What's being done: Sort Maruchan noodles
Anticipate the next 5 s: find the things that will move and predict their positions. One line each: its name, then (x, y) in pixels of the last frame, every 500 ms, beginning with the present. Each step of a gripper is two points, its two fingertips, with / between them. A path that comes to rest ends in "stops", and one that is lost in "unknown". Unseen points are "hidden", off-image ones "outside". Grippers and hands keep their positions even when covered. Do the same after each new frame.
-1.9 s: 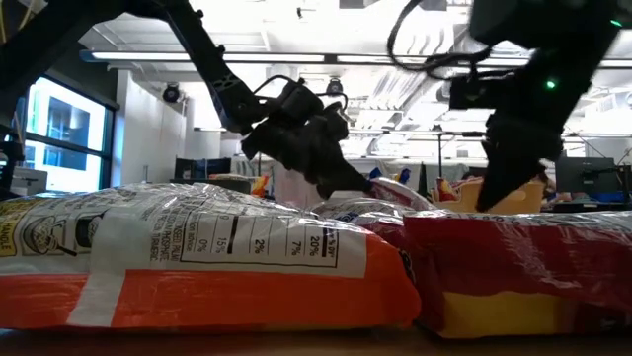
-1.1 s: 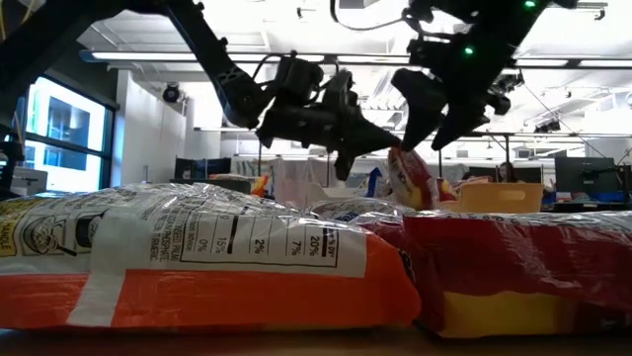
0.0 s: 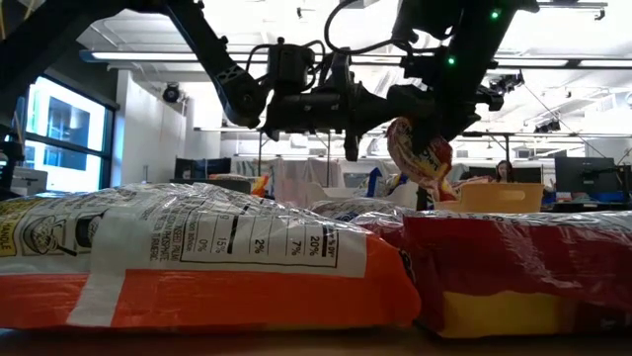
red ramen packet: (419, 156) (418, 150) (432, 125) (461, 141) (476, 162) (480, 174) (481, 180) (481, 187) (480, 194) stops
robot's left gripper: (405, 107)/(405, 107) (401, 107)/(401, 105) (369, 107)/(367, 100) (356, 110)/(356, 109) (330, 93)/(330, 93) (328, 99)/(328, 99) stops
robot's right gripper: (417, 153)/(432, 150) (422, 153)/(429, 151) (439, 126)/(441, 123) (472, 132)/(470, 132) (485, 164)/(482, 164) (489, 166)/(486, 166) (492, 181)/(489, 181) (489, 185)/(485, 186) (478, 183)/(473, 181) (468, 171)/(463, 167) (449, 143)/(449, 143)

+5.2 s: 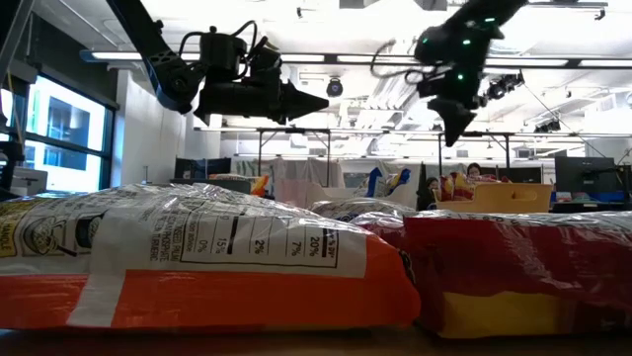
blue soy sauce ramen packet: (365, 219) (365, 219) (365, 219) (365, 219) (365, 219) (371, 219) (377, 218) (379, 217) (381, 198) (383, 174) (378, 167)
robot's left gripper: (328, 103)/(328, 103) (324, 117)/(324, 117) (274, 137)/(274, 137) (227, 116)/(227, 116) (277, 180)/(276, 182) (331, 212)/(343, 218) (346, 200)/(365, 207) (349, 232)/(362, 243) (361, 199)/(361, 200) (363, 137)/(363, 137) (368, 112)/(368, 111)
robot's right gripper: (448, 146)/(448, 146) (418, 134)/(418, 134) (417, 129)/(417, 129) (428, 131)/(428, 131) (426, 135)/(426, 135) (422, 143)/(422, 143) (421, 140)/(421, 140) (421, 140)/(421, 140) (415, 123)/(414, 124) (409, 119)/(407, 115) (383, 154)/(382, 145)

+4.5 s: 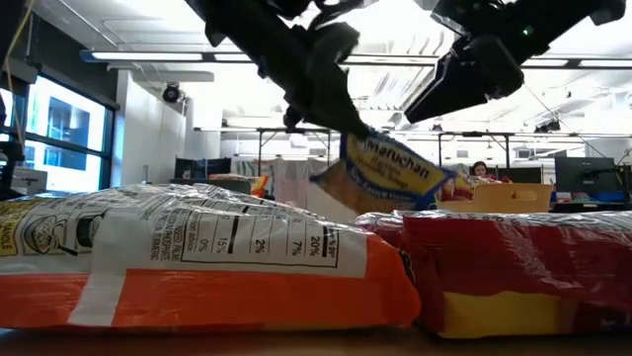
blue soy sauce ramen packet: (383, 174) (378, 167) (374, 162) (368, 154) (358, 131) (351, 127) (351, 165) (358, 174) (366, 172) (373, 179) (373, 190)
white plastic bin: (361, 204) (361, 204) (361, 204) (361, 204) (361, 204) (361, 204) (361, 204) (366, 204) (373, 205) (378, 205) (385, 206)
robot's left gripper: (363, 137)/(363, 137) (368, 112)/(368, 111) (369, 109)/(369, 109) (341, 98)/(346, 94) (280, 108)/(286, 104) (265, 124)/(269, 119) stops
robot's right gripper: (409, 119)/(407, 115) (383, 154)/(382, 145) (378, 152)/(377, 150) (377, 151)/(377, 150) (354, 109)/(357, 110) (338, 117)/(344, 122) (351, 157)/(358, 160) (359, 172)/(367, 174) (365, 159)/(374, 161) (373, 169)/(381, 170) (368, 182)/(382, 183)

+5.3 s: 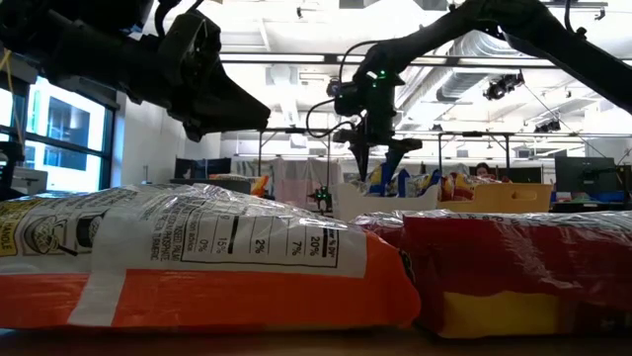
orange ramen packet: (193, 259) (193, 259) (193, 259) (193, 259) (193, 259) (193, 259) (193, 259) (196, 260) (210, 265) stops
red ramen packet: (494, 271) (494, 271) (494, 271) (494, 271) (494, 271) (494, 271) (494, 271) (496, 271) (505, 273) (510, 275) (510, 275)
robot's left gripper: (266, 123)/(268, 115) (266, 125)/(267, 117) (253, 119)/(253, 118) (256, 132)/(256, 132) (259, 146)/(259, 146) (243, 146)/(243, 146) (201, 109)/(183, 105) (173, 217)/(135, 223) (139, 213)/(68, 220) (126, 215)/(44, 227) (151, 232)/(63, 262)
robot's right gripper: (365, 181)/(385, 183) (375, 137)/(390, 139) (365, 128)/(365, 128) (375, 114)/(375, 114) (376, 107)/(376, 107) (375, 114)/(375, 114) (376, 123)/(376, 123) (372, 118)/(372, 118) (373, 118)/(373, 118) (372, 117)/(372, 117) (375, 124)/(375, 124)

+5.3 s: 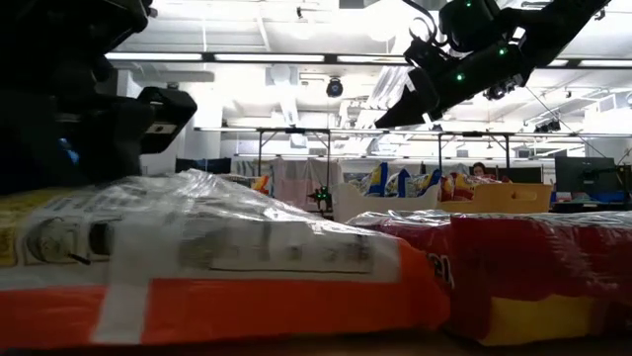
orange ramen packet: (209, 262) (182, 213) (217, 200) (252, 188) (276, 192) (280, 217) stops
robot's left gripper: (141, 238)/(113, 248) (192, 163)/(192, 163) (238, 106)/(238, 106) (260, 127)/(260, 127) (246, 142)/(246, 142) (252, 129)/(256, 123) (223, 187)/(232, 188) (228, 193)/(238, 194) (229, 194)/(232, 194) (224, 190)/(234, 189) (224, 205)/(233, 204)
robot's right gripper: (376, 125)/(376, 125) (373, 121)/(373, 121) (366, 105)/(366, 105) (345, 122)/(347, 123) (342, 127)/(344, 129) (344, 126)/(346, 127) (353, 132)/(355, 132) stops

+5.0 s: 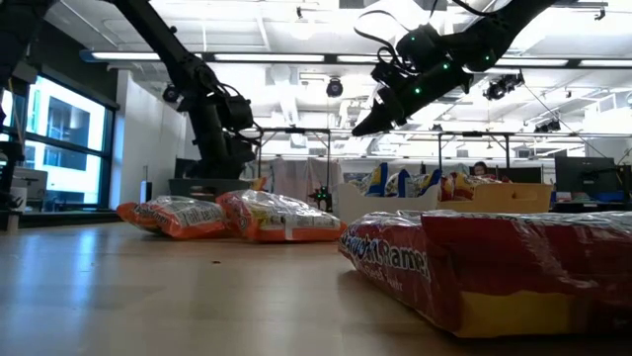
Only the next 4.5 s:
orange ramen packet: (221, 195) (221, 195) (227, 181) (238, 177) (232, 181) (234, 178) (240, 162) (246, 147) (246, 135) (241, 129)
robot's left gripper: (224, 205)/(233, 204) (233, 197)/(233, 197) (239, 159)/(239, 159) (251, 162)/(251, 162) (243, 157)/(243, 157) (243, 159)/(243, 159) (250, 139)/(250, 139) (255, 121)/(255, 121) (259, 113)/(259, 113) (252, 103)/(253, 103)
robot's right gripper: (353, 134)/(354, 134) (353, 134)/(355, 134) (353, 134)/(355, 134) (353, 134)/(355, 135) (342, 140)/(344, 142) (334, 130)/(334, 134) (292, 131)/(296, 140) (268, 123)/(270, 136) (261, 116)/(262, 128) (257, 120)/(257, 120)

